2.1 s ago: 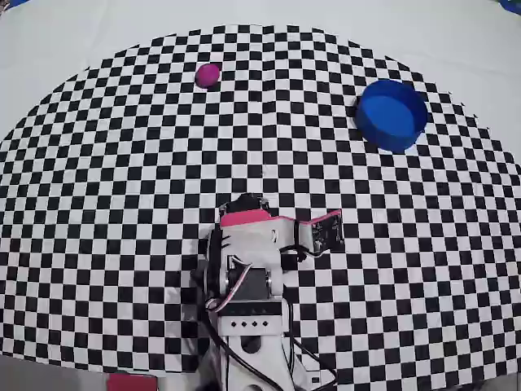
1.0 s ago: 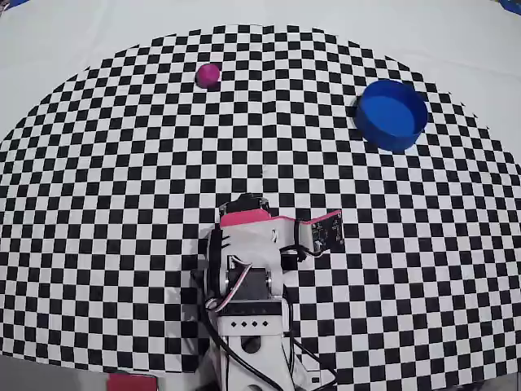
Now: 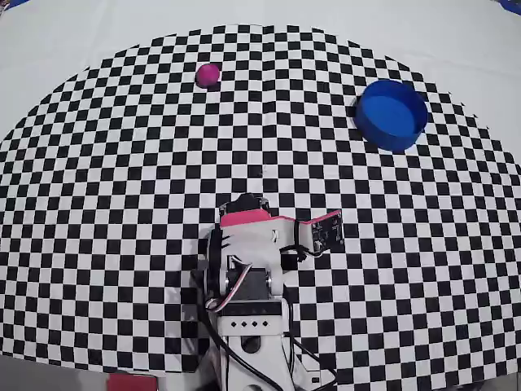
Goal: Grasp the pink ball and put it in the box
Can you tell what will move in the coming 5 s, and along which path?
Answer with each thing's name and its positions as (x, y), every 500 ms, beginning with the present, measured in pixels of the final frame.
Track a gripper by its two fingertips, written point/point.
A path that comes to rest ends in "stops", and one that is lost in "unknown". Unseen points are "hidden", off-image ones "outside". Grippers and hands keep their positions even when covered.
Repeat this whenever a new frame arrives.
gripper: (255, 176)/(255, 176) (255, 176)/(255, 176) (255, 176)/(255, 176) (255, 176)/(255, 176) (255, 176)/(255, 176) (255, 163)/(255, 163) (255, 103)/(254, 102) (260, 96)/(255, 96) (263, 92)/(219, 94) (263, 93)/(215, 96) (237, 95)/(190, 102)

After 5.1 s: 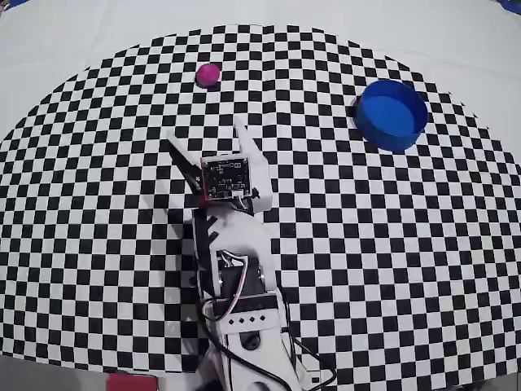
gripper: (231, 95)/(184, 104) (214, 99)/(168, 110) (215, 98)/(169, 109) (213, 98)/(169, 109) (212, 86)/(169, 97) (220, 81)/(178, 91) (219, 76)/(178, 86) (221, 71)/(182, 80) (220, 64)/(182, 73) (221, 59)/(184, 67) (224, 54)/(188, 62)

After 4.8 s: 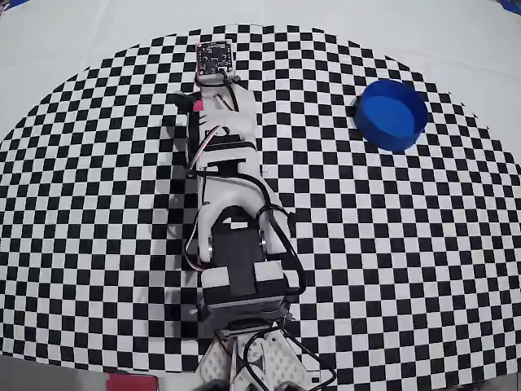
gripper: (226, 56)/(189, 63) (225, 51)/(189, 59) (224, 48)/(190, 55) (224, 44)/(190, 51) (224, 43)/(191, 50) (230, 40)/(197, 46) (233, 37)/(201, 43) (233, 35)/(201, 41) (233, 37)/(201, 42) (235, 37)/(204, 42) (229, 39)/(198, 45)

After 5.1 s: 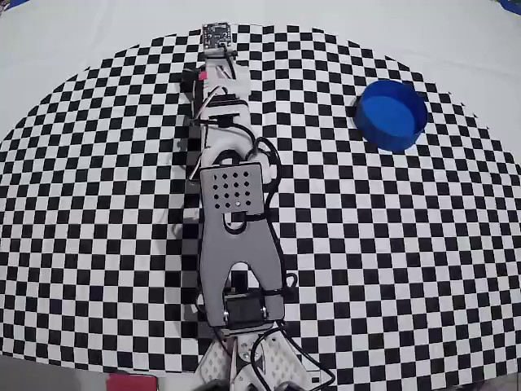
gripper: (231, 39)/(199, 45) (228, 38)/(197, 44) (228, 42)/(197, 48) (228, 37)/(197, 43) (228, 39)/(197, 45) (228, 39)/(197, 45) (228, 40)/(206, 44) (227, 41)/(215, 43) (227, 41)/(215, 43) (226, 33)/(214, 35) (225, 26)/(213, 28)

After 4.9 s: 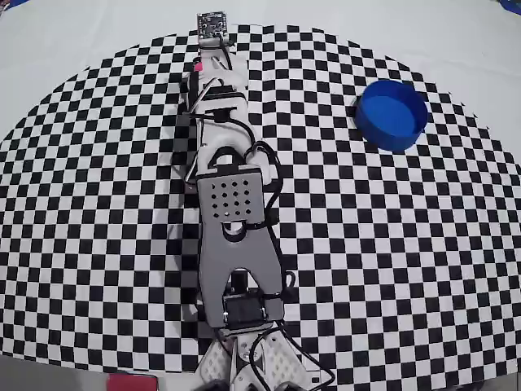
gripper: (225, 28)/(213, 30) (229, 21)/(216, 24) (247, 16)/(233, 18) (276, 14)/(263, 15) (314, 15)/(301, 14) (343, 16)/(329, 13) (368, 22)/(355, 19) (394, 31)/(381, 27) (420, 41)/(407, 36) (430, 47)/(417, 42) (426, 62)/(414, 57)

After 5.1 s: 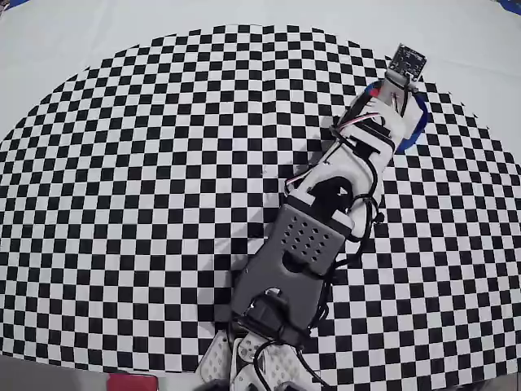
gripper: (427, 62)/(415, 57) (428, 60)/(416, 55) (432, 62)/(421, 56) (432, 66)/(421, 60) (430, 73)/(419, 67) (431, 73)/(420, 67) (434, 68)/(423, 63) (434, 68)/(421, 62) (434, 66)/(402, 48) (378, 8)/(376, 5) (278, 34)/(278, 34)

